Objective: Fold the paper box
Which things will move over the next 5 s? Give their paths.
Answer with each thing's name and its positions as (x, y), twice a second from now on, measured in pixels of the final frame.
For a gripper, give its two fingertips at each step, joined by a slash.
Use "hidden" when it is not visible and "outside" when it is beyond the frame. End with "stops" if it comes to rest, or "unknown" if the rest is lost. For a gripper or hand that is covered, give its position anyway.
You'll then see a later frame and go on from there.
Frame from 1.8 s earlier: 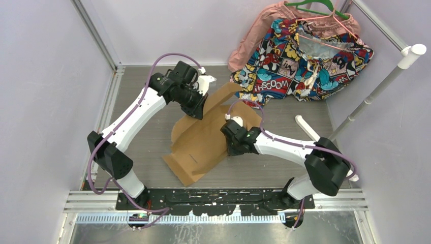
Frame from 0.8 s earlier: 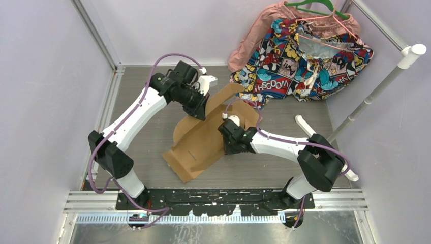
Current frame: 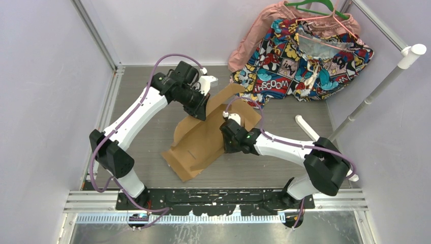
robot's right gripper: (225, 148)/(229, 147) (225, 147)/(229, 147) (224, 146)/(228, 145) (223, 148)/(227, 147) (223, 145)/(228, 144) (226, 147)/(231, 146) (237, 123)/(243, 123) (250, 103)/(255, 105) (249, 107)/(254, 108) stops

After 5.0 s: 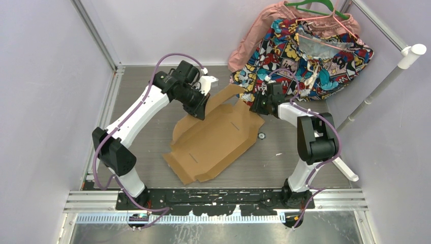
brown cardboard box: (213, 137) (213, 137) (213, 134) (212, 130) (209, 126) (201, 121) (194, 116) (189, 116) (192, 117) (196, 117) (201, 117)
robot's left gripper: (204, 118)/(204, 119) (204, 118)/(204, 119) (200, 113)/(201, 113) (197, 107)/(197, 107) (192, 98)/(192, 98) (188, 95)/(188, 95) (192, 98)/(193, 99) (200, 108)/(200, 108) (208, 114)/(208, 114) (214, 115)/(214, 116) (215, 117)/(216, 117)
robot's right gripper: (250, 110)/(255, 111) (250, 110)/(256, 112) (252, 108)/(259, 109) (238, 123)/(245, 123) (239, 142)/(244, 142) (229, 144)/(233, 145) (204, 139)/(207, 139) (192, 132)/(195, 133) (193, 130)/(197, 130) (195, 126)/(199, 128) (198, 126)/(203, 128)

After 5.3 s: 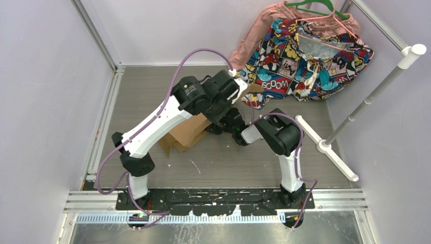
brown cardboard box: (202, 117) (203, 116) (204, 114) (203, 111) (203, 104) (208, 98) (203, 106) (208, 110) (216, 113) (222, 117) (225, 120)
robot's left gripper: (217, 118)/(218, 118) (223, 119)/(224, 120) (215, 107)/(216, 107) (219, 100)/(220, 100) (213, 89)/(213, 88) (213, 86)/(213, 85) (212, 95)/(212, 94) (222, 99)/(222, 99) (233, 111)/(233, 110) (240, 121)/(241, 121) (243, 126)/(243, 126)
robot's right gripper: (199, 126)/(204, 128) (201, 126)/(205, 128) (202, 126)/(207, 128) (202, 127)/(207, 129) (203, 127)/(208, 129) (204, 127)/(208, 129) (206, 128)/(210, 130) (207, 129)/(212, 131) (208, 130)/(214, 133) (211, 131)/(217, 134) (214, 131)/(218, 134)

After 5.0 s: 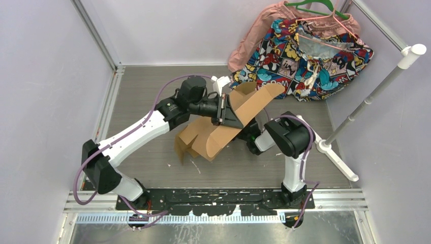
brown cardboard box: (225, 120) (217, 118) (210, 115) (208, 114) (204, 109) (196, 109) (193, 109) (190, 106) (187, 104) (183, 105) (183, 104)
robot's left gripper: (242, 126)/(243, 126) (234, 123)/(234, 123) (230, 125)/(231, 124) (224, 121)/(225, 121) (219, 118)/(220, 118) (210, 114)/(211, 114) (211, 116)/(212, 116) (210, 111)/(210, 111) (206, 106)/(207, 106) (203, 110)/(204, 110) (204, 109)/(205, 109)
robot's right gripper: (213, 131)/(217, 133) (209, 129)/(213, 131) (203, 124)/(206, 127) (204, 126)/(208, 129) (195, 118)/(199, 120) (189, 110)/(193, 113) (191, 112)/(195, 115) (187, 108)/(190, 111) (178, 104)/(182, 107) (181, 105)/(185, 108) (185, 106)/(189, 109)

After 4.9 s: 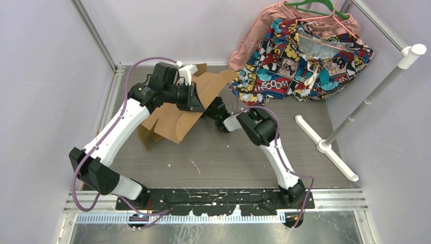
robot's right gripper: (184, 106)/(188, 109) (203, 104)/(207, 108) (211, 78)/(214, 82) (211, 75)/(213, 79) (210, 71)/(213, 75) (210, 73)/(212, 77) (207, 69)/(210, 73) (202, 77)/(205, 80) (203, 84)/(205, 87) (201, 75)/(203, 78) (199, 72)/(200, 75)

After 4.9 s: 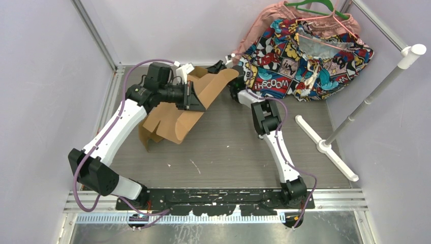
robot's right gripper: (199, 72)/(200, 75) (200, 82)/(201, 86) (200, 83)/(201, 86) (202, 86)/(202, 89) (203, 90)/(204, 93) (204, 91)/(207, 92) (209, 87)/(214, 86) (210, 82)/(216, 81) (210, 80)/(213, 79) (211, 84)/(212, 84) (213, 89)/(214, 88)

